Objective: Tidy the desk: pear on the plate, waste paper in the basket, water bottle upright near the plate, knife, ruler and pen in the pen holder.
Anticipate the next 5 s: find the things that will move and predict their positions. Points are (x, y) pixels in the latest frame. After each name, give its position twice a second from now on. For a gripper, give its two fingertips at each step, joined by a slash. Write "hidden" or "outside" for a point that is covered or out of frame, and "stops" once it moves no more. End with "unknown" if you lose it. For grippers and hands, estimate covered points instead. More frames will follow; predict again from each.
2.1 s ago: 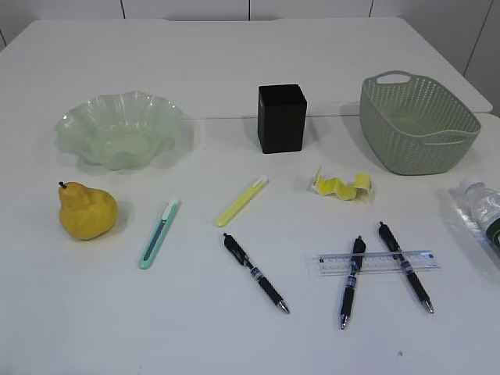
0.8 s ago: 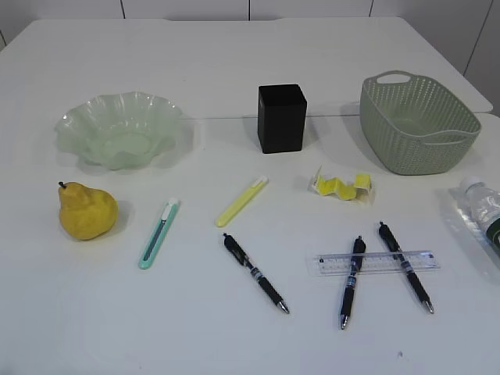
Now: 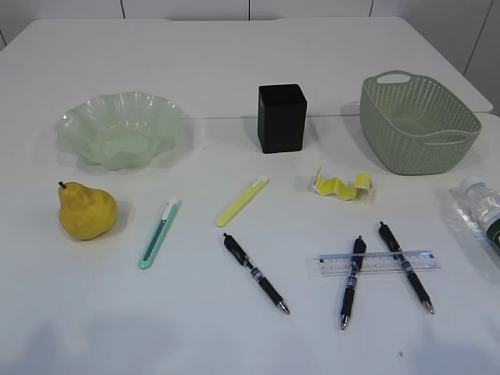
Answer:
yellow pear: (87, 211) (87, 211) (87, 211) (87, 211) (87, 211) (87, 211) (87, 211) (88, 211) (91, 197) (100, 151) (111, 115)
robot's left gripper: outside outside outside (20, 145)/(61, 144) (51, 173)/(89, 173) (61, 187)/(99, 186) (66, 201)/(104, 201) (74, 200)/(98, 200) (79, 195)/(100, 194) (86, 143)/(107, 141) (101, 86)/(120, 84)
robot's right gripper: outside outside outside (498, 160)/outside stops

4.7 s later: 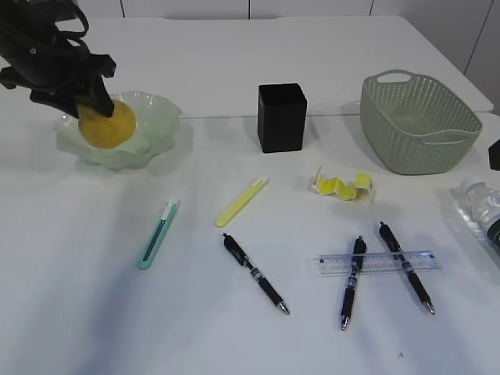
yellow pear: (105, 122) (116, 109) (120, 118) (119, 129) stops
robot's left gripper: (92, 111)/(112, 109) (107, 93)/(126, 92) (114, 109)/(131, 109) (107, 117)/(125, 117) (110, 125)/(127, 125) (106, 125)/(132, 125) (99, 109)/(131, 108) (66, 70)/(103, 71) (33, 54)/(73, 56) outside/(38, 119) outside
robot's right gripper: (498, 162)/outside (496, 164)/outside (491, 157)/outside (491, 153)/outside (490, 153)/outside (490, 152)/outside (490, 152)/outside (490, 151)/outside (490, 152)/outside (483, 162)/outside (443, 107)/(486, 99)

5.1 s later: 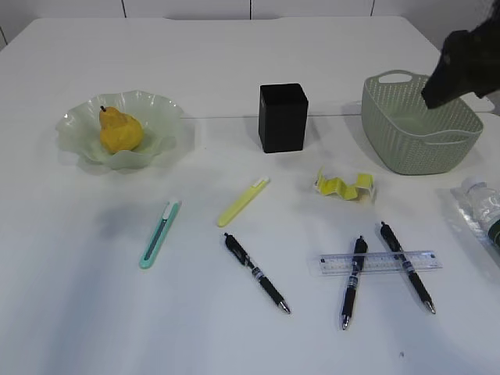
crumpled yellow paper: (343, 186) (343, 186) (343, 186) (343, 186) (343, 186) (343, 186) (344, 185) (344, 175) (344, 156) (346, 125) (367, 103)
robot's right gripper: (432, 101)/(473, 91) (351, 116)/(378, 101) (333, 154)/(354, 138) (343, 177)/(360, 158) (347, 185)/(363, 167) (353, 193)/(369, 175) (352, 194)/(366, 179) (352, 190)/(359, 183) (348, 190)/(355, 183) (349, 150)/(358, 143) (364, 120)/(373, 114)

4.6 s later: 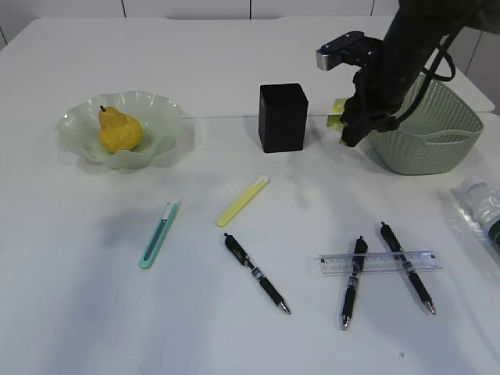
crumpled yellow paper: (346, 119) (372, 99) (397, 79) (417, 68) (414, 97) (411, 126) (409, 136) stops
robot's right gripper: (350, 142)/(359, 135) (371, 117)/(380, 110) (404, 99)/(415, 94) (419, 99)/(432, 95) (417, 103)/(440, 97) (414, 105)/(446, 99) (435, 60)/(472, 56) (469, 41)/outside outside outside (488, 198)/outside

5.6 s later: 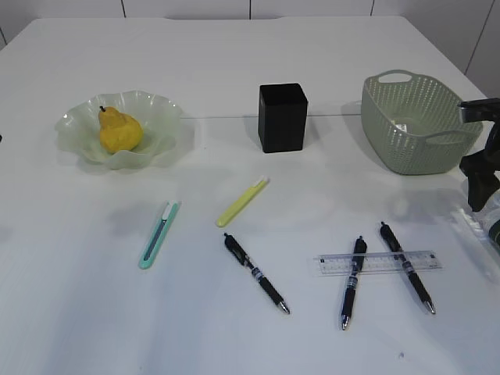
clear water bottle with green label: (491, 219) (491, 219) (490, 219) (489, 220) (488, 220) (491, 203) (495, 168) (485, 143) (421, 142) (329, 77) (304, 61)
robot's right gripper: (479, 210)/outside (481, 218)/outside (485, 217)/outside (483, 216)/outside (484, 216)/outside (481, 210)/outside outside outside (397, 113)/(417, 109) (316, 27)/(330, 31) (303, 2)/(315, 9)

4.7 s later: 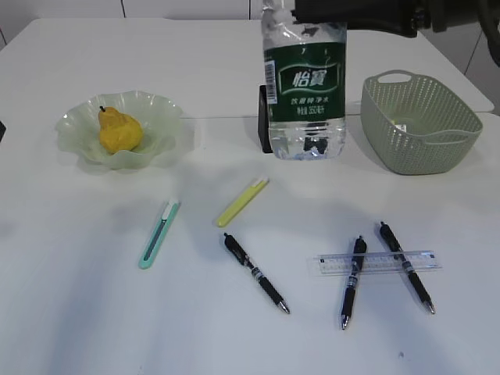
clear water bottle with green label: (305, 63) (303, 60) (304, 59) (305, 62) (306, 65) (306, 67) (300, 69) (289, 61) (285, 69) (272, 80) (257, 89)
robot's left gripper: outside outside (35, 111)/(71, 118) (109, 86)/(145, 94) (195, 63)/(224, 73) (247, 106)/(276, 117) (253, 92)/(282, 95) (270, 92)/(297, 92) (276, 91)/(300, 87) (283, 101)/(306, 100) (285, 98)/(305, 97)
robot's right gripper: (304, 5)/(316, 12) (303, 2)/(315, 9) (303, 2)/(316, 9) (305, 5)/(318, 11) (305, 8)/(318, 13) (304, 12)/(316, 15) (297, 10)/(307, 13) outside outside/(294, 0) (273, 0)/(278, 5) (257, 10)/(262, 14)

